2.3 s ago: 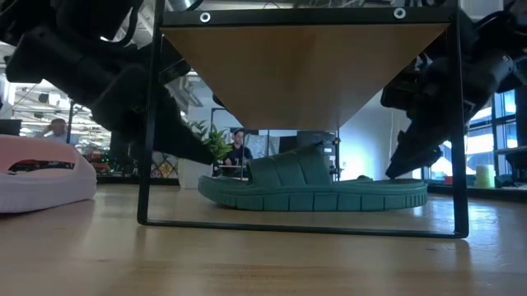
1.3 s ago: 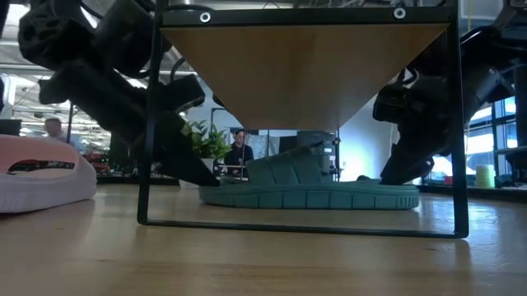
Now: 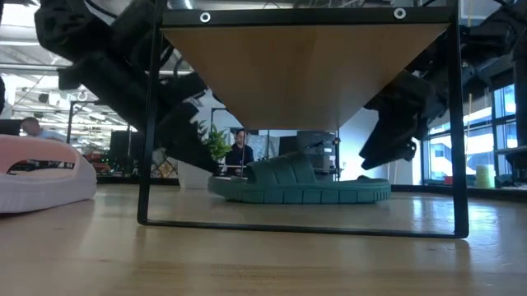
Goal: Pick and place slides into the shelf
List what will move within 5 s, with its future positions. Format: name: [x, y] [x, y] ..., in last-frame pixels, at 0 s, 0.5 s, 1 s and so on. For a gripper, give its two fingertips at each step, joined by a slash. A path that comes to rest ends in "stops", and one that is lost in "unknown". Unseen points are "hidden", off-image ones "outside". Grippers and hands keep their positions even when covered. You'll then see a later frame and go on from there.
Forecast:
robot's left gripper: [216, 169]/[216, 169] [191, 147]/[191, 147] [180, 157]/[180, 157] [180, 157]/[180, 157] [180, 157]/[180, 157] [179, 156]/[179, 156] [151, 135]/[151, 134] [135, 62]/[135, 61] [48, 81]/[48, 81] [62, 86]/[43, 75] [28, 129]/[3, 127]
robot's right gripper: [363, 160]/[364, 171] [398, 181]/[401, 184] [393, 180]/[398, 179] [384, 189]/[393, 188] [374, 184]/[383, 185] [381, 181]/[389, 185] [380, 135]/[386, 148] stops

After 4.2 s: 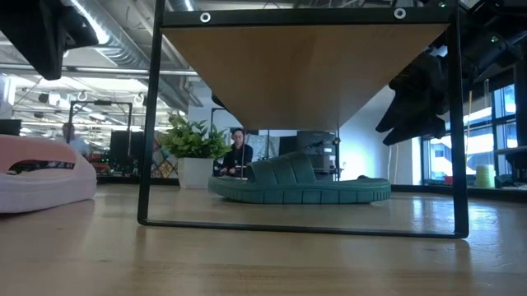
pink slide sandal: [29, 176] [30, 177] [30, 178] [31, 178] [33, 175] [38, 170] [58, 170] [91, 173] [112, 175] [123, 177] [124, 177]
robot's left gripper: [53, 78]/[50, 76] [41, 100]/[15, 91] [29, 151]/[5, 158] [41, 165]/[20, 174] [49, 161]/[32, 171] [55, 165]/[54, 165] [61, 168]/[61, 168] [91, 170]/[91, 170] [110, 170]/[115, 170] [111, 168]/[128, 169] [108, 164]/[128, 164]

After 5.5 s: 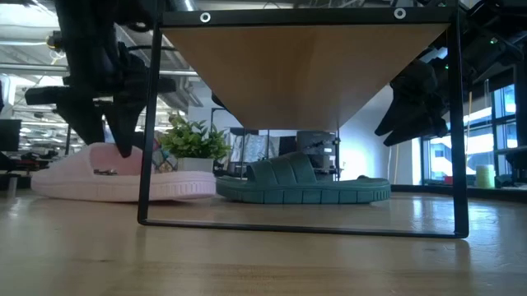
pink slide sandal: [122, 177] [121, 177] [121, 178] [121, 178] [121, 178] [123, 177] [123, 177] [123, 177] [124, 177] [128, 170] [133, 164]
robot's left gripper: [107, 157]/[128, 157] [68, 125]/[85, 127] [35, 122]/[49, 127] [98, 134]/[112, 132] [124, 150]/[137, 137] [111, 160]/[125, 145] [91, 168]/[106, 153] [96, 167]/[111, 152] [96, 167]/[111, 153] [100, 159]/[101, 158] [107, 119]/[108, 118]

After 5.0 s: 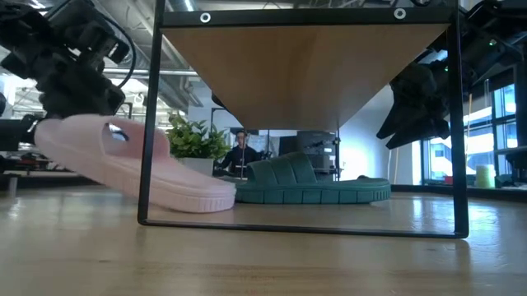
pink slide sandal: [133, 164] [134, 156] [170, 156] [213, 164] [256, 176] [266, 179] [276, 182] [284, 182] [278, 187] stops
robot's left gripper: [107, 119]/[108, 118] [117, 104]/[117, 104] [146, 101]/[146, 101] [175, 114]/[175, 114] [212, 129]/[212, 129] [217, 140]/[217, 140] [210, 146]/[219, 130] [218, 133]/[228, 111] [197, 157]/[209, 136] [171, 105]/[173, 78] [124, 144]/[116, 123]
robot's right gripper: [380, 140]/[389, 149] [380, 140]/[389, 149] [380, 139]/[389, 149] [380, 139]/[389, 149] [380, 139]/[389, 149] [382, 141]/[390, 151] [382, 141]/[390, 150] [382, 141]/[390, 150] [381, 141]/[391, 151] [385, 136]/[391, 149] [411, 115]/[408, 137]

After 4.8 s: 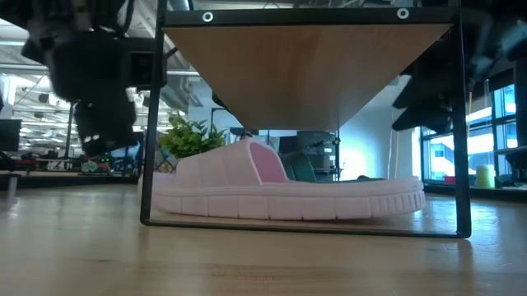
green slide sandal: [297, 183] [297, 183] [297, 183] [302, 183] [307, 183] stops
pink slide sandal: [278, 187] [278, 187] [282, 187] [289, 187] [297, 187] [303, 187] stops
wooden shelf with black metal frame: [305, 99] [305, 99] [305, 99] [309, 100] [314, 100] [317, 101] [317, 101] [317, 101] [316, 100] [314, 99] [311, 98]
robot's left gripper: [134, 144]/[130, 122] [105, 169]/[92, 149] [172, 201]/[169, 189] [212, 187]/[217, 176] [213, 185]/[217, 173] [212, 183]/[216, 170] [211, 183]/[215, 170] [211, 183]/[215, 171] [206, 187]/[209, 175] stops
robot's right gripper: [397, 111]/[395, 131] [423, 124]/[418, 147] [411, 131]/[408, 155] [414, 131]/[411, 155] [443, 87]/[426, 124] [462, 143]/[431, 160] [460, 155]/[425, 164] [452, 172]/[412, 168] [431, 205]/[401, 193] [418, 202]/[414, 201] [426, 213]/[425, 213]

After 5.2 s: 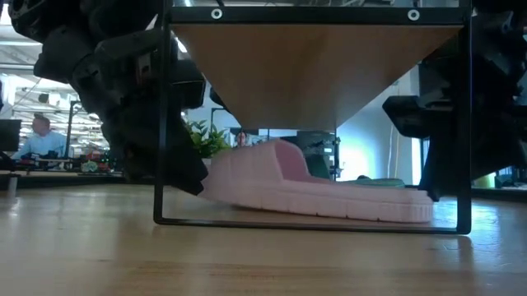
green slide sandal: [311, 183] [311, 183] [311, 183] [311, 183] [311, 183] [311, 183] [311, 183] [302, 183] [297, 183] stops
robot's left gripper: [201, 191]/[205, 180] [193, 204]/[199, 196] [198, 202]/[205, 194] [200, 201]/[207, 194] [196, 204]/[202, 196] [197, 204]/[203, 195] [197, 204]/[203, 195] [194, 205]/[200, 196] [196, 205]/[202, 196] [200, 204]/[207, 195] [172, 176]/[177, 165]
robot's right gripper: [422, 212]/[421, 211] [405, 203]/[405, 202] [405, 187]/[405, 187] [405, 188]/[403, 187] [420, 180]/[412, 176] [452, 175]/[447, 175] [415, 177]/[411, 175] [397, 194]/[393, 190] [400, 194]/[396, 191] [407, 180]/[403, 180] [406, 161]/[403, 162]

